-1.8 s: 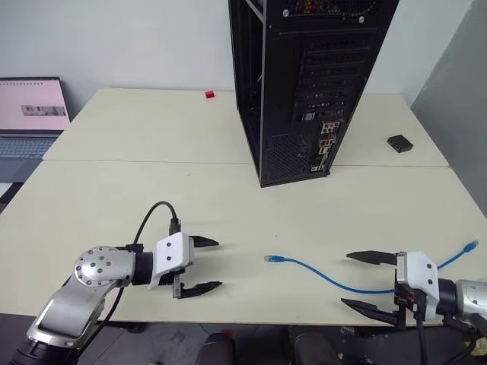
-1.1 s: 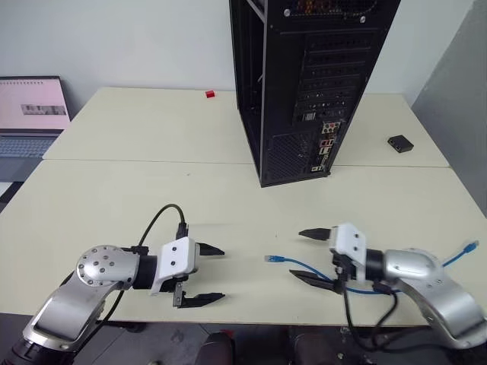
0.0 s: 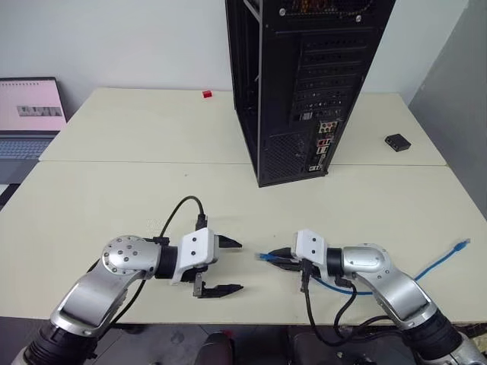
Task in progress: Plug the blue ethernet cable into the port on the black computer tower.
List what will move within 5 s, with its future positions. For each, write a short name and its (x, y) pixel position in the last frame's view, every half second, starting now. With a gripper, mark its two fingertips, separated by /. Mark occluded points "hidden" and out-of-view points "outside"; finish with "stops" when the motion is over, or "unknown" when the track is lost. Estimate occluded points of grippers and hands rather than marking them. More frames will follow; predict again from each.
blue ethernet cable: (364, 289) (353, 292) (351, 293) (351, 294) (350, 292) (350, 292) (352, 291) (356, 290) (352, 274) stops
left gripper: (243, 246)/(243, 287) (245, 247)/(246, 276) (246, 259)/(246, 267) (245, 264)/(246, 266) (250, 255)/(250, 268) (253, 257)/(253, 264) (255, 255)/(254, 262) (266, 241)/(264, 252) (262, 224)/(259, 234) (260, 221)/(257, 232) (258, 219)/(257, 232)
right gripper: (268, 254)/(266, 260) (255, 258)/(253, 265) (254, 257)/(253, 264) (254, 257)/(253, 264) (254, 255)/(253, 263) (254, 256)/(253, 263) (263, 255)/(263, 271) (283, 223)/(274, 255) (269, 221)/(257, 242) (264, 225)/(257, 238) (265, 224)/(262, 229)

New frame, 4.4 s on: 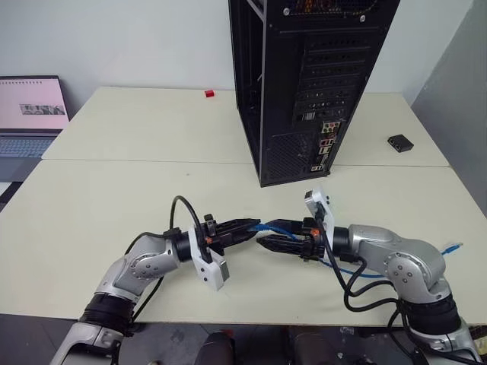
blue ethernet cable: (352, 271) (348, 273) (357, 272) (368, 266) (373, 254) (375, 246) (372, 244) (370, 242) stops
left gripper: (260, 221)/(257, 232) (259, 221)/(256, 232) (254, 211)/(257, 232) (253, 194)/(264, 224) (258, 183)/(281, 208) (262, 176)/(293, 198) (264, 174)/(297, 197) (264, 173)/(298, 196) (264, 173)/(298, 196) (263, 173)/(297, 196) (260, 174)/(293, 197)
right gripper: (264, 224)/(256, 240) (262, 227)/(259, 231) (276, 214)/(273, 218) (298, 189)/(295, 194) (318, 168)/(314, 171) (330, 154)/(326, 156) (331, 151)/(326, 153) (330, 148)/(325, 150) (328, 146)/(324, 149) (328, 147)/(322, 149) (333, 154)/(321, 157)

